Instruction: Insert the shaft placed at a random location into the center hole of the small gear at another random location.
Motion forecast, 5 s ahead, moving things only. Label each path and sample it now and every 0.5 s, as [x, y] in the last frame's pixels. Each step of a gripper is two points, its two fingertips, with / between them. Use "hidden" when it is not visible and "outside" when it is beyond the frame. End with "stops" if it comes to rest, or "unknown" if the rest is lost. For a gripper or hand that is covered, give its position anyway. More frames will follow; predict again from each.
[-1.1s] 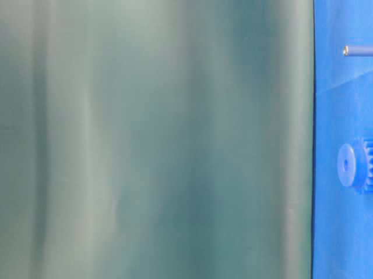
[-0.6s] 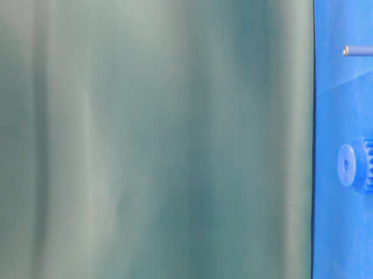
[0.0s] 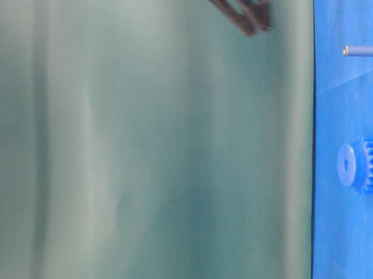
metal shaft: [365, 51] [365, 51] [365, 51] [365, 51] [334, 55] [315, 74] [314, 111] [314, 147] [309, 161] [302, 162] [319, 163]
black robot gripper: [266, 29]/[251, 34] [299, 41]/[288, 42] [332, 53]/[325, 50] [351, 60]/[346, 55] [318, 65]/[313, 60] [300, 85]/[295, 79] [300, 121]/[295, 115] [300, 157]/[294, 151] [294, 171]/[289, 164] [288, 172]/[283, 165] [304, 174]/[299, 167]

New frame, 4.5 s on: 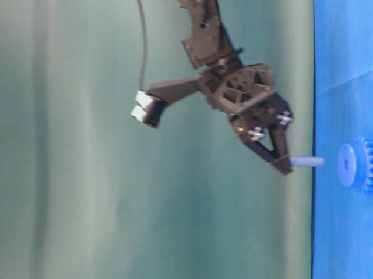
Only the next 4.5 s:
metal shaft: [301, 162] [318, 163] [334, 164] [347, 165] [358, 164] stops
black robot gripper: [287, 171]/[282, 165] [303, 173]/[298, 167] [319, 175]/[314, 168] [332, 176]/[327, 169] [343, 177]/[336, 167] [352, 183]/[331, 161] [327, 172]/[305, 149] [292, 154]/[273, 134] [256, 137]/[241, 120] [246, 107]/[232, 93]

